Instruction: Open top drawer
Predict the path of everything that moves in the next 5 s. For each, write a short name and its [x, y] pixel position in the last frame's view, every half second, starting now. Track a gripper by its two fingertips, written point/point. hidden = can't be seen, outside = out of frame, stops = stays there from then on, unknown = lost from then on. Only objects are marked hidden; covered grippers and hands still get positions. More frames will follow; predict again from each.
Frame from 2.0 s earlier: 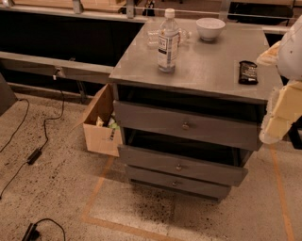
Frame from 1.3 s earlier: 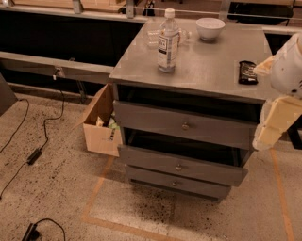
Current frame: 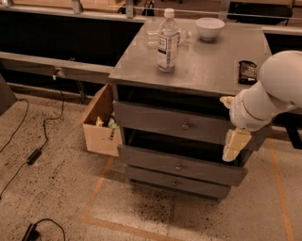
gray top drawer: [190, 116] [190, 116] [190, 116] [190, 116] [190, 116] [190, 116] [190, 116] [190, 118] [189, 122] [189, 126] [189, 127]
robot gripper: [221, 99]/[226, 159] [220, 105]/[226, 163] [219, 111]/[225, 166] [216, 110]/[221, 162] [213, 108]/[218, 158] [212, 110]/[214, 149] [211, 112]/[211, 140] [212, 116]/[211, 135] [213, 123]/[212, 137] [214, 129]/[214, 138] [216, 128]/[217, 130]

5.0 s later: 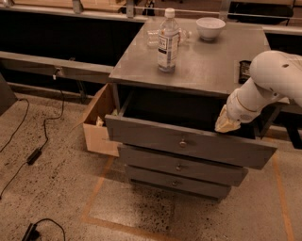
gray top drawer: [189, 127] [189, 127] [189, 127] [189, 127] [189, 127] [189, 127] [189, 127] [189, 128] [188, 130] [188, 134] [187, 139]
robot gripper: [216, 128]/[217, 130] [218, 124]/[220, 127] [218, 124]/[219, 127] [218, 123]/[219, 125] [217, 123]/[218, 126] [216, 125]/[216, 128] [216, 126]/[217, 129] [210, 129]/[212, 132] [209, 135]/[210, 138] [208, 140]/[210, 144] [210, 149]/[212, 152]

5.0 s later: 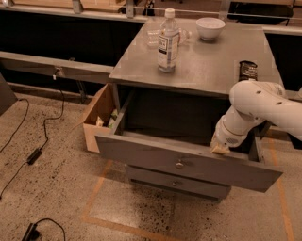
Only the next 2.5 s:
gray top drawer: [187, 139] [187, 146] [185, 153] [185, 158] stops
robot gripper: [210, 149]/[212, 152] [212, 164]/[214, 168] [214, 179]/[216, 183] [216, 188]/[219, 191] [223, 179]/[225, 182] [232, 162]/[234, 165]

